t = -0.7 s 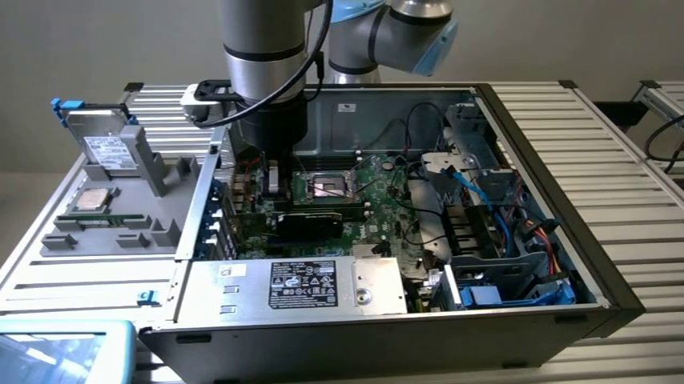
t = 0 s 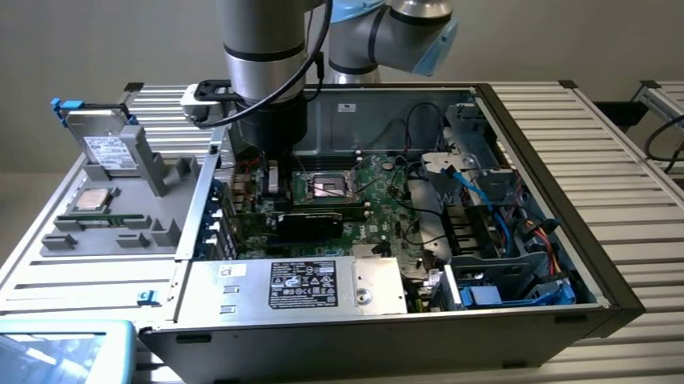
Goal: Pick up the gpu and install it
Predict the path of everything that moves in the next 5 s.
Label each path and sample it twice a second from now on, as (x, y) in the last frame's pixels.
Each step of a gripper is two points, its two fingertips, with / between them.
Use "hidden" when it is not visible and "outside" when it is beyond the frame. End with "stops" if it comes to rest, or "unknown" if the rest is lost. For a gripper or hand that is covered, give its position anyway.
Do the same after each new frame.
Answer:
gripper: (285, 207)/(285, 208) (284, 207)/(284, 208) (284, 209)/(284, 210) (285, 212)/(285, 213) (285, 212)/(285, 213) (288, 204)/(288, 205) (297, 202)/(297, 203) (303, 204)/(303, 204) (302, 208)/(302, 209) stops

